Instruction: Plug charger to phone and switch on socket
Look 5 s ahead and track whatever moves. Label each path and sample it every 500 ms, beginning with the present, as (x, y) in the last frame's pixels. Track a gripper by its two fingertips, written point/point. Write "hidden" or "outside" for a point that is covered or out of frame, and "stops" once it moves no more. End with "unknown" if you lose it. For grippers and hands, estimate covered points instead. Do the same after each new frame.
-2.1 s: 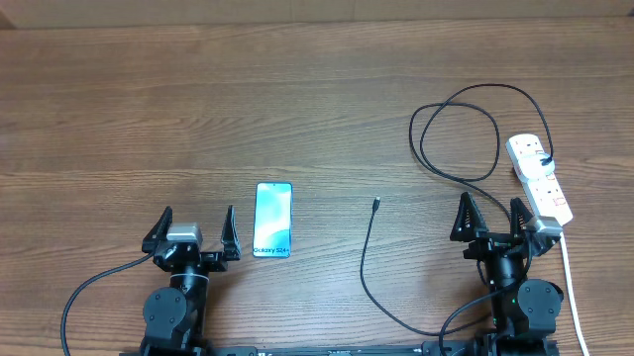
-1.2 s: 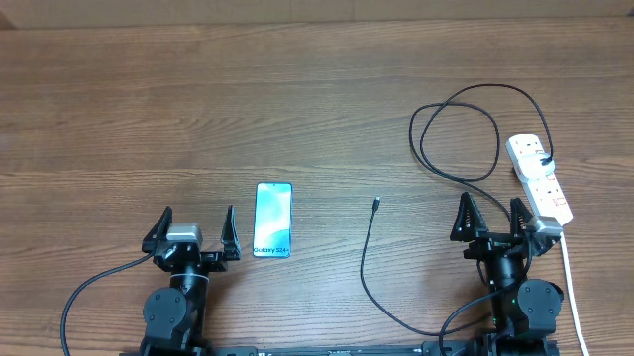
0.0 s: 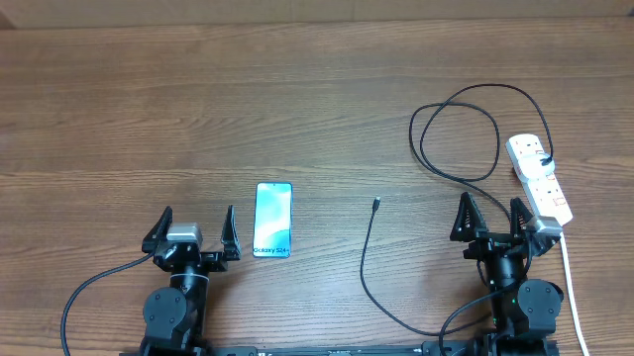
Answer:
robot's left gripper: (169, 210)/(224, 209) (169, 210)/(224, 209) (169, 210)/(224, 209) (176, 209)/(230, 211) (200, 217)/(250, 226) (204, 193)/(256, 201) (230, 187)/(281, 189) (233, 214)/(284, 211) (238, 208)/(287, 203) (242, 218)/(287, 218) (244, 218)/(289, 218)

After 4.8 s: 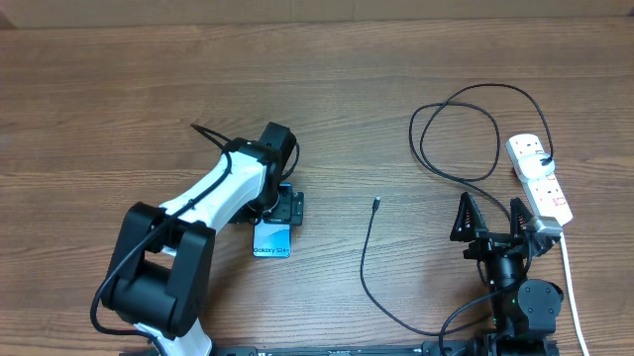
robot's left gripper: (244, 217)/(289, 218) (244, 219)/(289, 218) (245, 222)/(286, 220) (246, 219)/(287, 218) (248, 220)/(288, 219) (254, 220)/(287, 219) (254, 219)/(287, 219) (252, 224)/(284, 224) (258, 212)/(290, 211) (262, 222)/(294, 220) (263, 220)/(295, 218)

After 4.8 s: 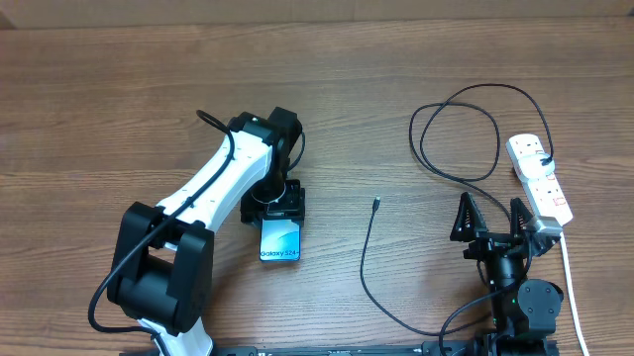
Galaxy phone with blue screen: (280, 221) (281, 212) (291, 208) (307, 203) (315, 199) (316, 198) (304, 195) (285, 183) (280, 166) (291, 159) (305, 153)
robot's left gripper: (262, 225)/(294, 223) (264, 213)/(296, 211) (274, 213)/(306, 208) (296, 211)/(323, 199) (302, 207)/(326, 190) (302, 207)/(326, 190) (296, 204)/(321, 188) (267, 188)/(294, 178) (261, 170)/(288, 160) (274, 167)/(298, 151) (298, 161)/(319, 141)
robot's right gripper: (467, 195)/(513, 201) (467, 195)/(513, 201) (467, 195)/(513, 201) (467, 195)/(513, 201) (467, 195)/(513, 201) (467, 195)/(513, 201) (467, 195)/(513, 201) (464, 196)/(509, 200) (420, 224)/(433, 217) (411, 235)/(424, 223) (396, 234)/(414, 235)

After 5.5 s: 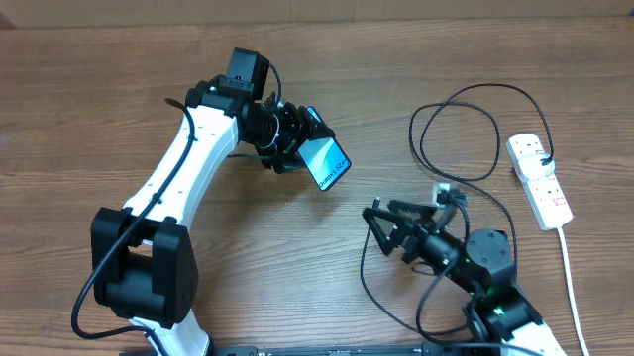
Galaxy phone with blue screen: (318, 148) (319, 148) (324, 150) (329, 152) (334, 154) (335, 153) (332, 154) (325, 156) (319, 157) (314, 162) (312, 168)
robot's left gripper: (306, 160)/(325, 138) (307, 159)/(327, 137) (310, 159)/(330, 137) (320, 164)/(340, 143) (319, 164)/(340, 143) (319, 163)/(340, 142) (315, 166)/(345, 137) (292, 140)/(326, 112) (216, 150)/(266, 130) (122, 238)/(187, 215) (165, 253)/(207, 226)
robot's right gripper: (367, 211)/(391, 204) (334, 179)/(360, 175) (317, 160)/(340, 158) (323, 158)/(338, 157) (328, 160)/(336, 159) (334, 159)/(336, 159) (334, 160)/(334, 160) (335, 160)/(335, 160) (333, 165)/(333, 165) (321, 173)/(321, 173) (320, 181)/(320, 181)

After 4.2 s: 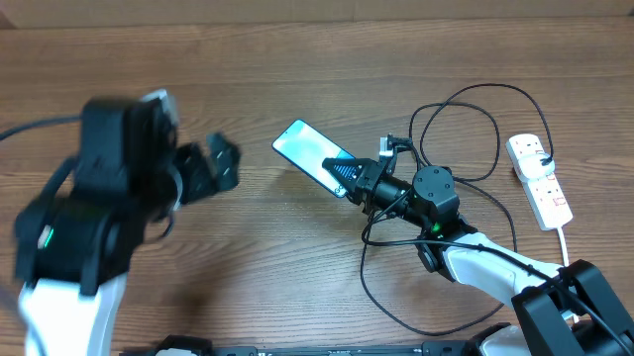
Galaxy phone with blue screen: (316, 158) (313, 164) (311, 170) (310, 174) (317, 169) (305, 174) (293, 181) (294, 184) (288, 183) (288, 184) (288, 189)
robot's left gripper: (177, 177)/(235, 157) (119, 275)/(176, 248) (193, 227)/(225, 201) (233, 202)/(251, 174) (274, 184)/(283, 159) (280, 189)/(284, 163) (286, 186)/(288, 172) (286, 185)/(287, 174) (285, 184)/(287, 173) (286, 180)/(286, 180) (287, 187)/(287, 186)
robot's right gripper: (326, 164)/(326, 164) (320, 177)/(320, 177) (320, 180)/(320, 180) (321, 177)/(321, 177) (326, 177)/(326, 177) (310, 177)/(310, 177) (301, 185)/(301, 185) (302, 189)/(302, 189) (299, 188)/(299, 189) (299, 188)/(299, 189) (298, 192)/(300, 210)

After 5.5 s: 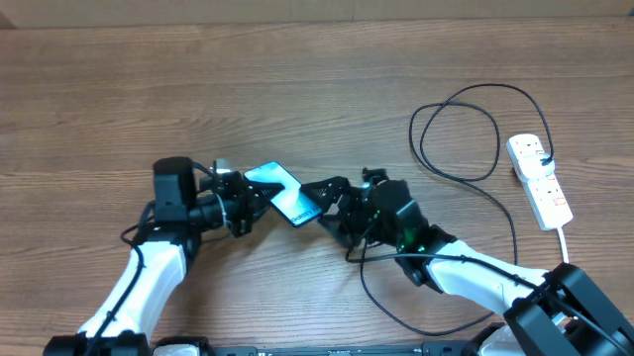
Galaxy phone with blue screen: (283, 194) (275, 192) (274, 169) (303, 152) (314, 170) (276, 151) (275, 151) (275, 151) (275, 151) (273, 141) (283, 141)
robot's left gripper: (277, 189)/(277, 189) (268, 188)/(268, 188) (269, 164)/(269, 164) (298, 153)/(298, 152) (308, 166)/(308, 166) (269, 148)/(269, 148) (268, 148)/(268, 148) (268, 148)/(268, 147) (268, 148)/(268, 148) (268, 134)/(268, 134) (281, 138)/(281, 138)
robot's right gripper: (305, 189)/(322, 216) (350, 183)/(375, 213) (378, 164)/(416, 195) (383, 174)/(424, 201) (383, 182)/(415, 200) (372, 204)/(397, 213) (363, 213)/(388, 218) (368, 212)/(383, 215) (376, 214)/(376, 214) (352, 209)/(352, 209) (310, 237)/(310, 237)

